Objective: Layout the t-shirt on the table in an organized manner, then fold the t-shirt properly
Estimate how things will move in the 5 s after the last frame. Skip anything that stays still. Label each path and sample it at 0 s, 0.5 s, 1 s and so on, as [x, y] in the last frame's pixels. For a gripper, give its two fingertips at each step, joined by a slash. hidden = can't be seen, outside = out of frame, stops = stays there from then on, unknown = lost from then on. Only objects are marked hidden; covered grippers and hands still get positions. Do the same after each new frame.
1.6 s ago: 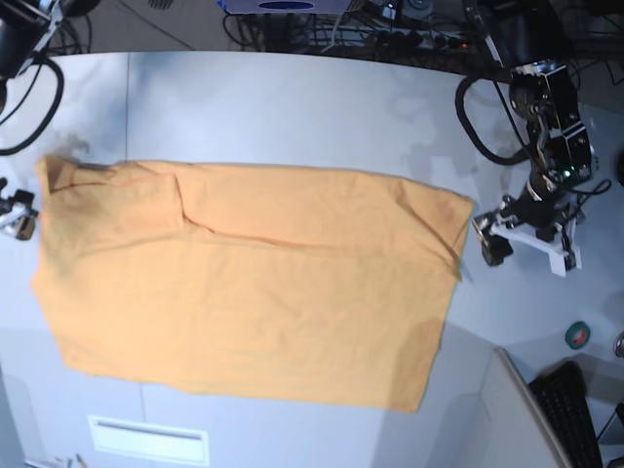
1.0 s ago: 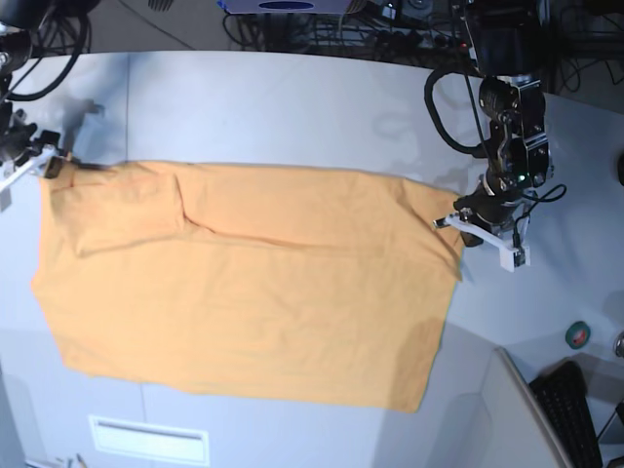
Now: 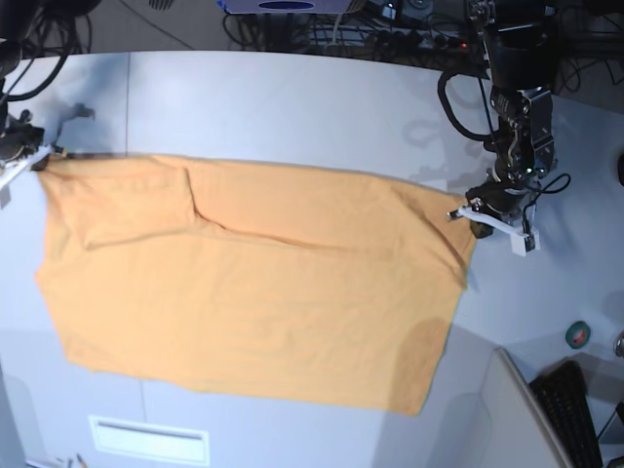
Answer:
orange t-shirt: [252, 277] [246, 271] [241, 265] [235, 259] [262, 261] [270, 257] [273, 254] [276, 242] [273, 215] [268, 199] [266, 198]
robot's left gripper: [480, 226]/[480, 226] [486, 226]/[485, 226] [494, 215]/[494, 215] [434, 242]/[434, 242] [439, 236]/[439, 236] [453, 224]/[453, 224] [509, 204]/[509, 204] [500, 174]/[500, 174] [504, 132]/[504, 132] [554, 156]/[554, 156] [544, 191]/[544, 191]
robot's right gripper: [39, 172]/[38, 171] [33, 152]/[31, 152] [21, 169]/[18, 169] [18, 147]/[15, 148] [27, 134]/[6, 136] [12, 158]/outside [70, 174]/[70, 174] [77, 156]/[77, 156] [71, 106]/[71, 106] [31, 131]/[31, 131] [56, 262]/[33, 253]

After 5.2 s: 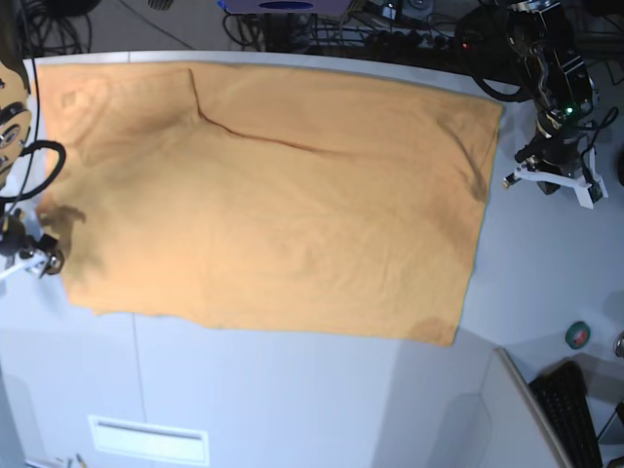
orange t-shirt: [266, 198] [266, 198] [266, 198] [268, 196] [277, 193] [286, 190] stops
robot's left gripper: [545, 190]/[545, 190] [542, 180]/[542, 180] [542, 181]/[542, 181] [542, 183]/[542, 183] [542, 184]/[542, 184] [542, 184]/[542, 184] [543, 181]/[543, 182] [543, 182]/[543, 182] [540, 172]/[540, 172] stops
robot's right gripper: [54, 272]/[33, 259] [49, 248]/[37, 240] [49, 241]/[48, 240] [57, 230]/[56, 230] [85, 166]/[84, 166] [65, 228]/[48, 225] [108, 257]/[93, 254] [92, 272]/[75, 268] [101, 259]/[79, 251] [98, 258]/[88, 254] [93, 257]/[92, 256]

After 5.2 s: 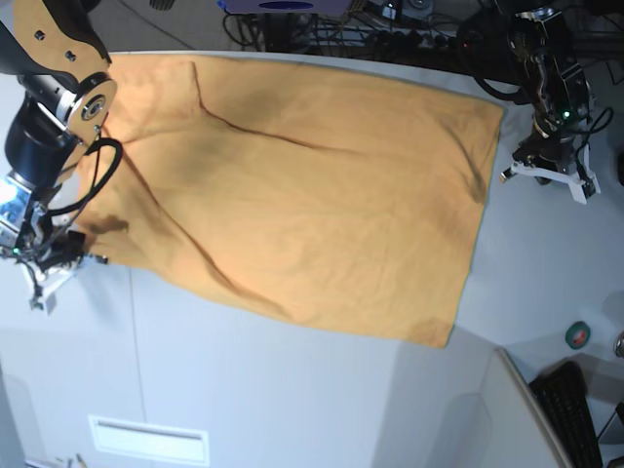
orange t-shirt: [288, 189] [284, 191] [281, 193] [281, 195] [284, 196] [283, 193] [281, 186] [279, 179] stops
robot's left gripper: [540, 180]/[540, 180] [507, 230]/[507, 230] [491, 291]/[446, 306] [482, 293]/[440, 306] [464, 287]/[462, 287] [453, 270]/[452, 270] [468, 202]/[467, 202] [526, 222]/[486, 235] [503, 243]/[470, 259] [489, 249]/[454, 260] [473, 254]/[471, 254]
robot's right gripper: [80, 266]/[79, 266] [60, 286]/[59, 286] [64, 319]/[63, 319] [60, 331]/[59, 331] [61, 327]/[60, 327] [61, 322]/[60, 322] [63, 318]/[62, 317] stops

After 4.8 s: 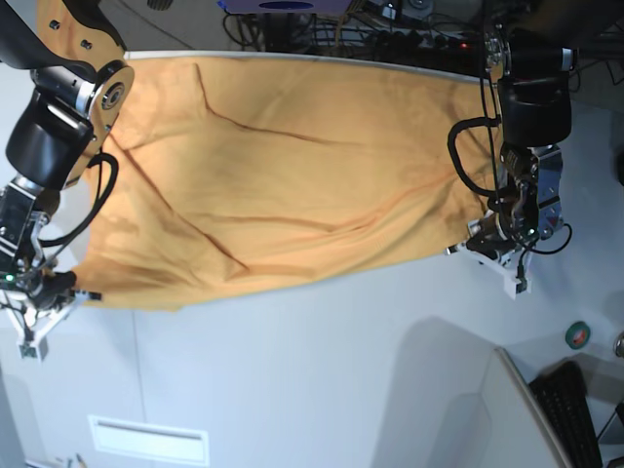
orange t-shirt: [278, 175] [280, 180] [279, 192] [277, 200] [277, 195] [273, 183] [274, 166] [273, 158] [272, 154] stops
robot's left gripper: [475, 248]/[471, 249] [474, 291]/[472, 292] [469, 330]/[466, 330] [466, 334]/[464, 335] [467, 327]/[465, 327] [469, 288]/[467, 288] [475, 229]/[472, 229] [475, 200]/[473, 200] [480, 185]/[478, 184] [486, 181]/[484, 181] [484, 181]/[482, 180]
robot's right gripper: [63, 317]/[62, 317] [67, 332]/[66, 332] [62, 368]/[60, 368] [80, 393]/[79, 393] [82, 377]/[81, 377] [59, 286]/[58, 286] [50, 223]/[49, 223] [51, 189]/[49, 189] [53, 154]/[51, 154] [67, 125]/[66, 125] [87, 133]/[85, 133]

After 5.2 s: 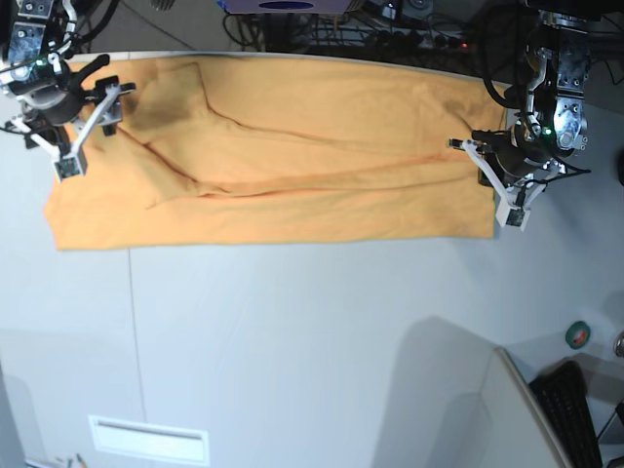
robot's left gripper: [485, 180]/[483, 180] [485, 181]/[483, 180] [485, 181]/[483, 181] [485, 181]/[483, 180] [483, 191]/[481, 191] [488, 193]/[486, 192] [492, 179]/[489, 178] [492, 179]/[490, 178] [493, 178]/[491, 178] [512, 177]/[473, 168] [505, 187]/[498, 187]
robot's right gripper: [109, 141]/[70, 149] [142, 157]/[106, 165] [135, 158]/[101, 165] [112, 161]/[111, 161] [89, 177]/[88, 177] [101, 141]/[100, 142] [105, 132]/[104, 132] [119, 126]/[118, 126] [123, 125]/[122, 125] [139, 148]/[118, 153] [104, 156]/[95, 157]

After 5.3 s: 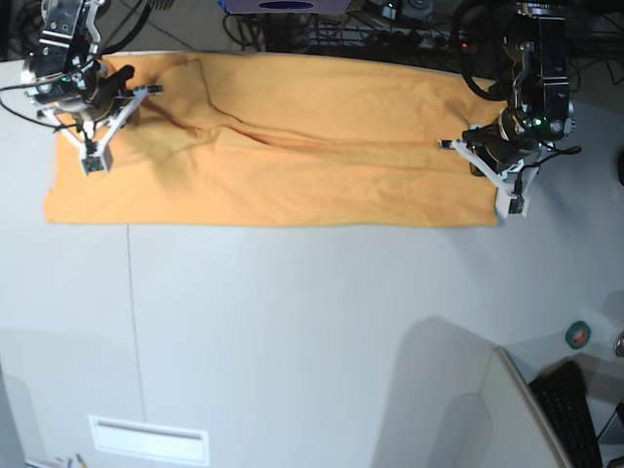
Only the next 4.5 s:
orange t-shirt: [273, 142] [273, 146] [270, 174] [260, 224] [258, 223] [259, 220] [259, 219] [263, 220] [281, 222] [300, 225]
robot's left gripper: [473, 169]/[473, 169] [469, 172]/[469, 172] [452, 195]/[452, 195] [432, 256]/[432, 256] [446, 265]/[446, 265] [471, 243]/[471, 243] [536, 228]/[513, 239] [499, 231]/[462, 243] [468, 236]/[465, 238] [514, 265]/[510, 265]
robot's right gripper: [120, 130]/[120, 130] [118, 134]/[118, 134] [128, 165]/[128, 166] [111, 208]/[111, 208] [112, 207]/[111, 207] [111, 207]/[111, 207] [100, 233]/[99, 233] [98, 222]/[98, 222] [100, 221]/[99, 221] [101, 215]/[101, 215]

